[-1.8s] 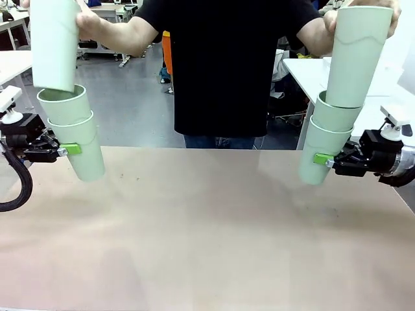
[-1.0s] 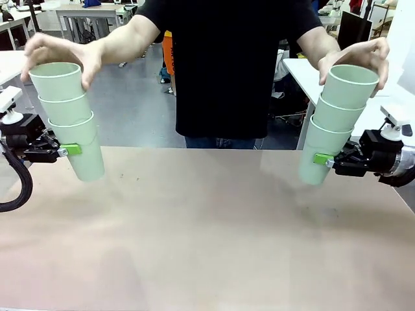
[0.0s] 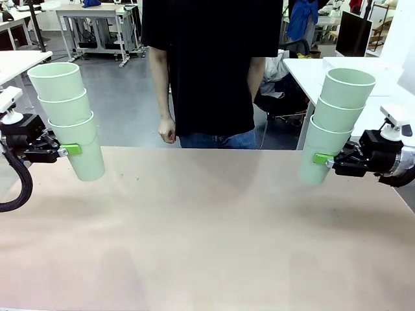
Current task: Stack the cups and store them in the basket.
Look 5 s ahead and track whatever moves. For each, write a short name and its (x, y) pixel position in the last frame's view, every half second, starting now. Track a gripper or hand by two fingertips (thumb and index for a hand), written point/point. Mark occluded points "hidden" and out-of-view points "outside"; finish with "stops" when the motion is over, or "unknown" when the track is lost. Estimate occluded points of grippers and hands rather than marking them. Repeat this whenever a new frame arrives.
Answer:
hand on the left: (174, 138)/(171, 142) (178, 144)/(174, 148) (172, 143)/(169, 146) (182, 144)/(178, 148) (186, 145)/(181, 148) (198, 146)/(193, 152) (228, 138)/(223, 142) (257, 127)/(252, 131) (282, 116)/(277, 120) (303, 101)/(300, 107) (352, 67)/(355, 75)
hand on the right: outside (255, 131)/(257, 137) (250, 132)/(251, 137) (253, 132)/(254, 137) outside outside outside outside outside outside (322, 57)/(315, 70)

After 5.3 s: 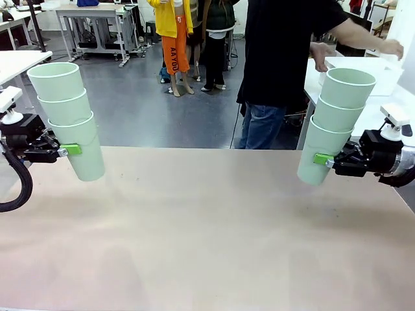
white plastic basket: (361, 76) (357, 69) (353, 61) (342, 57) (326, 57) (305, 68) (274, 88) (246, 93) (221, 97) (206, 118) (205, 135)
hand on the left: (392, 52)/(399, 59) (388, 52)/(394, 60) (385, 53)/(388, 61) (357, 53)/(355, 61) (313, 53)/(307, 60) (272, 54)/(272, 64) (222, 69)/(223, 81) (191, 69)/(194, 81) (161, 69)/(169, 80) (149, 86)/(154, 95) (141, 102)/(148, 110)
hand on the right: (335, 53)/(326, 70) (331, 48)/(322, 60) (328, 43)/(319, 51) (334, 36)/(328, 43) (342, 31)/(342, 39) (333, 42)/(336, 45) (309, 60)/(314, 63) (292, 64)/(294, 72) (278, 67)/(276, 82) (273, 85)/(270, 101) (277, 100)/(274, 119)

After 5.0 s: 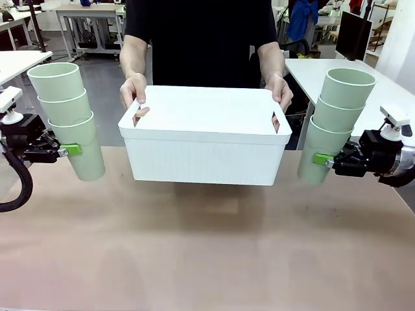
light green cup: (341, 107) (341, 107) (341, 107) (343, 92) (346, 67) (348, 43) (287, 22) (208, 66) (193, 114) (198, 131) (202, 149)
light green cup: (331, 130) (331, 130) (331, 130) (334, 117) (338, 95) (342, 72) (294, 49) (231, 85) (217, 121) (220, 137) (223, 154)
light green cup: (322, 153) (322, 153) (322, 153) (325, 141) (330, 122) (334, 102) (302, 80) (256, 103) (242, 130) (243, 145) (245, 159)
white plastic basket: (205, 135) (208, 139) (207, 142) (206, 143) (206, 144) (205, 144) (207, 145) (208, 146) (207, 146) (212, 146) (217, 146)
hand on the left: (141, 102)/(148, 110) (142, 105)/(148, 112) (139, 99)/(148, 109) (138, 96)/(149, 106) (138, 96)/(150, 105) (139, 95)/(150, 104) (140, 97)/(151, 106) (140, 98)/(151, 107) (140, 99)/(150, 106) (144, 100)/(153, 106) (149, 101)/(157, 106)
hand on the right: (277, 100)/(274, 119) (280, 103)/(277, 122) (282, 114)/(277, 132) (282, 119)/(276, 137) (282, 122)/(275, 140) (282, 126)/(274, 143) (283, 126)/(276, 144) (284, 127)/(277, 144) (283, 126)/(277, 146) (287, 126)/(280, 145) (290, 126)/(284, 144)
robot's right gripper: (308, 139)/(314, 155) (308, 139)/(314, 155) (308, 139)/(314, 155) (308, 139)/(314, 155) (308, 140)/(314, 156) (317, 100)/(323, 117) (288, 68)/(289, 88) (242, 98)/(238, 123) (236, 123)/(232, 148) (245, 147)/(242, 171) (244, 155)/(242, 182)

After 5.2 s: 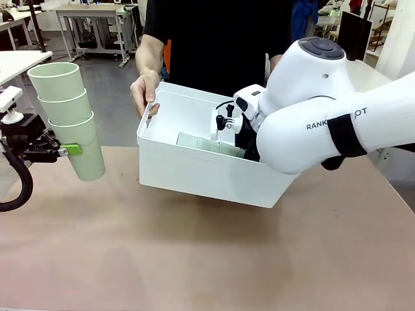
light green cup: (64, 102) (64, 102) (64, 102) (64, 102) (64, 102) (64, 102) (64, 102) (64, 102) (64, 85) (96, 51) (141, 44)
light green cup: (71, 124) (71, 124) (71, 124) (71, 124) (71, 124) (71, 124) (71, 124) (71, 124) (71, 109) (94, 78) (128, 69)
light green cup: (79, 148) (79, 148) (79, 148) (79, 148) (79, 148) (79, 148) (79, 148) (79, 148) (77, 134) (92, 106) (114, 95)
light green cup: (204, 155) (201, 159) (199, 163) (196, 165) (193, 166) (191, 169) (179, 175) (172, 178) stops
light green cup: (224, 160) (221, 164) (218, 168) (216, 169) (214, 168) (212, 169) (200, 173) (193, 176) stops
light green cup: (246, 165) (243, 169) (240, 173) (237, 173) (236, 171) (234, 169) (223, 172) (215, 174) (215, 174) hidden hidden
white plastic basket: (219, 146) (217, 146) (214, 145) (212, 144) (210, 143) (210, 142) (211, 143) stops
hand on the left: (150, 101)/(158, 106) (149, 102)/(157, 107) (147, 103)/(156, 108) (144, 106)/(153, 111) (139, 110)/(149, 114) (137, 118)/(148, 120) (137, 124)/(149, 126) (137, 126)/(150, 128) stops
hand on the right: (292, 126)/(285, 144) (290, 126)/(283, 143) (288, 126)/(280, 142) (286, 120)/(280, 136) (285, 110)/(281, 127) (284, 101)/(281, 118) stops
robot's left gripper: (81, 147)/(94, 127) (81, 147)/(94, 127) (81, 147)/(94, 127) (81, 147)/(94, 127) (81, 147)/(94, 127) (81, 147)/(94, 127) (81, 147)/(94, 127) (81, 147)/(94, 127) (80, 140)/(93, 121) (93, 98)/(102, 81) (125, 97)/(129, 82)
robot's right gripper: (242, 152)/(240, 179) (238, 136)/(235, 164) (251, 109)/(244, 134) (294, 77)/(290, 95) (340, 91)/(344, 105) (342, 97)/(347, 112) stops

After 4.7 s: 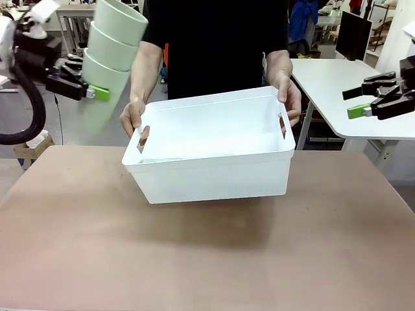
light green cup: (117, 36) (158, 50) (168, 64) (175, 73) (187, 89) (200, 91) (211, 91) (226, 111) (234, 120) (237, 121) (234, 122)
light green cup: (110, 64) (139, 73) (148, 83) (154, 89) (166, 102) (179, 102) (188, 100) (202, 118) (211, 126) stops
light green cup: (102, 93) (121, 96) (126, 101) (133, 106) (143, 115) (154, 113) (161, 110) (175, 127) (184, 133) (191, 131) (191, 129)
robot's left gripper: (108, 94)/(115, 79) (135, 100)/(136, 84) (143, 108)/(142, 92) (152, 114)/(148, 96) (159, 125)/(152, 107) (170, 131)/(163, 111) (178, 127)/(174, 104) (191, 145)/(188, 122) (198, 149)/(196, 126) (203, 146)/(203, 123) (202, 142)/(202, 121)

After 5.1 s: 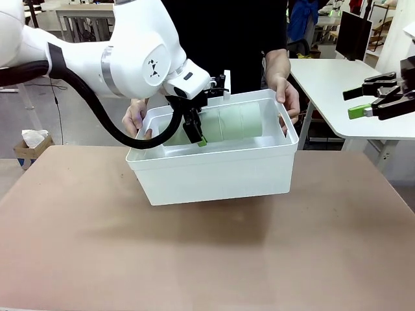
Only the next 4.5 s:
light green cup: (233, 122) (234, 132) (231, 137) (227, 141) (226, 147) (228, 148) (230, 144) (231, 143) (231, 132) hidden
light green cup: (213, 126) (214, 135) (211, 140) (207, 144) (206, 149) (206, 148) (208, 143) (209, 143) (209, 132) hidden
light green cup: (191, 129) (193, 138) (190, 144) (185, 148) (182, 152) (182, 148) (183, 142) (184, 141) (185, 130) hidden
white plastic basket: (214, 148) (213, 147) (214, 147) (214, 148) (214, 147) (215, 143) (217, 139) (218, 138) (217, 126) (232, 112)
hand on the left: (138, 128)/(150, 131) (139, 129)/(151, 131) (140, 129)/(152, 130) (140, 128)/(152, 131) (139, 123)/(150, 126) (140, 111)/(151, 114) (142, 102)/(153, 106) (143, 102)/(154, 106) (145, 91)/(156, 95) (164, 80)/(173, 88)
hand on the right: (281, 102)/(281, 119) (280, 101)/(280, 118) (281, 101)/(280, 119) (281, 103)/(281, 121) (283, 106)/(282, 123) (287, 107)/(284, 124) (289, 104)/(286, 122) (290, 102)/(287, 120) (289, 91)/(285, 109) (288, 79)/(286, 95)
robot's left gripper: (202, 144)/(202, 123) (203, 150)/(203, 130) (204, 151)/(204, 129) (205, 134)/(203, 114) (180, 85)/(178, 70) (103, 74)/(106, 62) (87, 101)/(94, 88) stops

